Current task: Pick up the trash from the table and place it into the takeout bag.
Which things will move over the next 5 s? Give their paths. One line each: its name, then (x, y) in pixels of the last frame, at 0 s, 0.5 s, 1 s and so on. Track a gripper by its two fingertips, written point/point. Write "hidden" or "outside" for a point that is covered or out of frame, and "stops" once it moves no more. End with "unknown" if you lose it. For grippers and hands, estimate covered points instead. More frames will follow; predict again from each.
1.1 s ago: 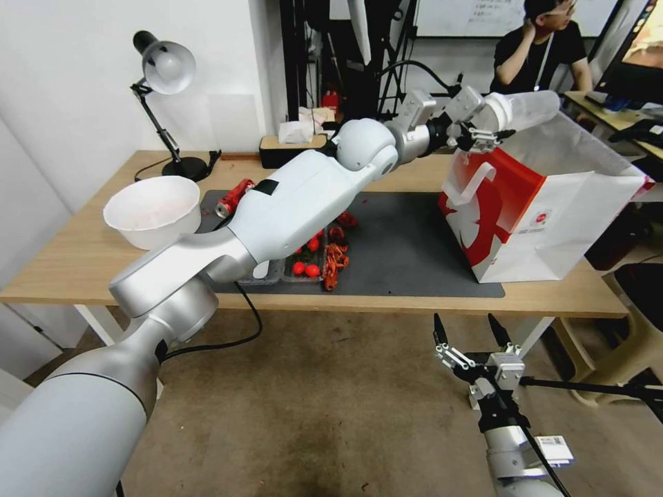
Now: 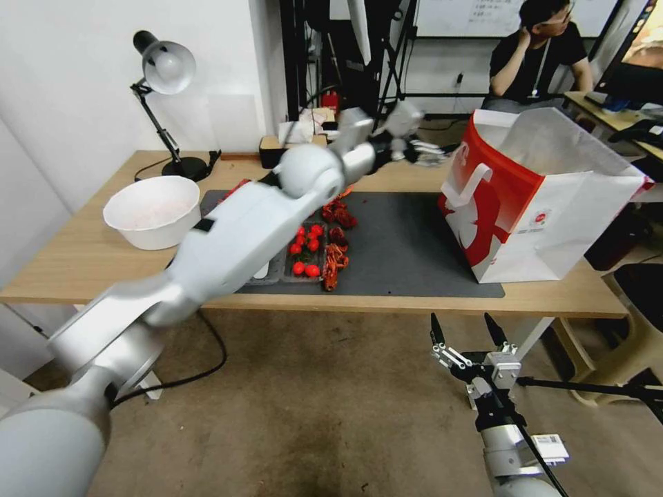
robot's left gripper: (431, 111)/(467, 142) (333, 132)/(373, 156) (239, 189)/(286, 201) (199, 230)/(249, 233) (206, 231)/(253, 235) (220, 180)/(263, 190) (240, 166)/(279, 179) (236, 173)/(269, 189) (226, 184)/(257, 201) (226, 190)/(250, 204) (232, 198)/(243, 204)

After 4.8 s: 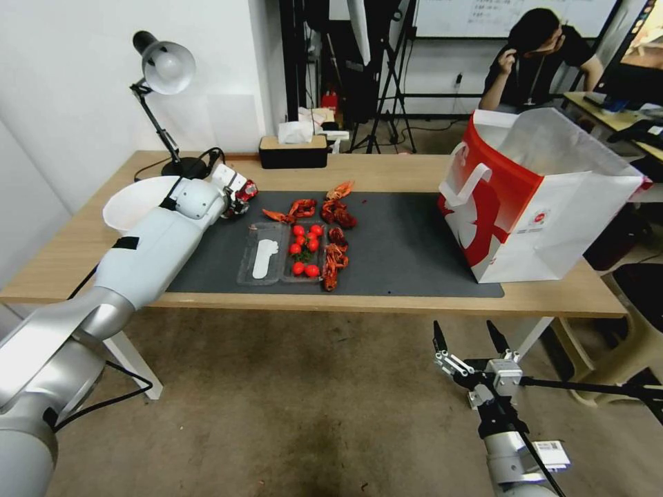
red soda can: (238, 198) (237, 194) (334, 99) (491, 74) (550, 100) hidden hidden hidden hidden hidden hidden
robot's left gripper: (230, 195)/(245, 204) (240, 186)/(246, 190) (350, 101)/(358, 103) (510, 84)/(521, 86) (557, 116)/(568, 119) (550, 122)/(580, 134) (503, 111)/(556, 129) (361, 144)/(402, 159) (266, 167)/(311, 179) (221, 229)/(268, 235) (177, 271)/(228, 274)

